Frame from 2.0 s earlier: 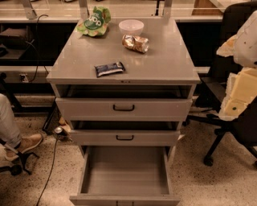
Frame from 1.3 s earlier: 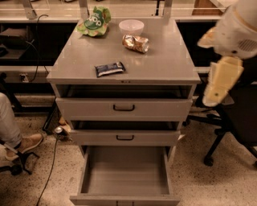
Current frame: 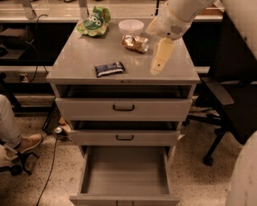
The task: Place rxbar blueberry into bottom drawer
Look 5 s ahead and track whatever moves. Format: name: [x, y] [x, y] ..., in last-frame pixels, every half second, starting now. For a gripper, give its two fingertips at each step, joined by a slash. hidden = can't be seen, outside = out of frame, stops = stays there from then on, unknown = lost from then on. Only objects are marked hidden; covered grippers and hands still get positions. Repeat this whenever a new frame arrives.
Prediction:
dark blue snack bar: [110, 69] [110, 69] [110, 69] [110, 69] [110, 69] [110, 69] [110, 69] [110, 69] [109, 67] [112, 64] [119, 61]
robot gripper with yellow fingers: [154, 72]/[147, 31] [143, 74]/[139, 34] [133, 74]/[129, 37] [124, 75]/[120, 41] [120, 76]/[115, 43] [117, 77]/[112, 45] [116, 77]/[110, 47] [114, 77]/[110, 55] [113, 73]/[110, 59] [114, 68]/[112, 59] [120, 66]/[119, 56]

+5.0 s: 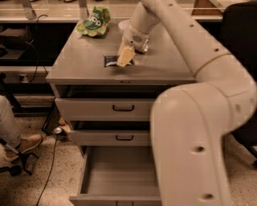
dark blue snack bar: [119, 61] [132, 69] [137, 74] [137, 84] [135, 104] [134, 124] [131, 137] [128, 154] [127, 164] [126, 173] [126, 176]
robot gripper with yellow fingers: [120, 66]/[119, 56] [133, 74]/[133, 63] [138, 80]/[138, 68] [138, 90]/[138, 78] [136, 110]/[136, 99] [134, 130]/[134, 120] [131, 144]/[132, 134] [128, 160]/[129, 150] [126, 169]/[128, 160] [125, 178]/[127, 169] [124, 181]/[127, 172]

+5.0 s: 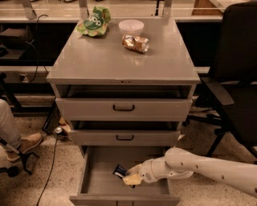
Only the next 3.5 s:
dark blue snack bar: [126, 176] [124, 172] [123, 166] [123, 167] [123, 168] [120, 172] [118, 175] [119, 180]
robot gripper with yellow fingers: [124, 181]/[127, 172] [123, 177]/[126, 168] [122, 171]/[125, 163] [121, 172]/[125, 164] [121, 172]/[124, 165] [119, 176]/[122, 168] [116, 180]/[120, 172] [115, 185]/[126, 167]

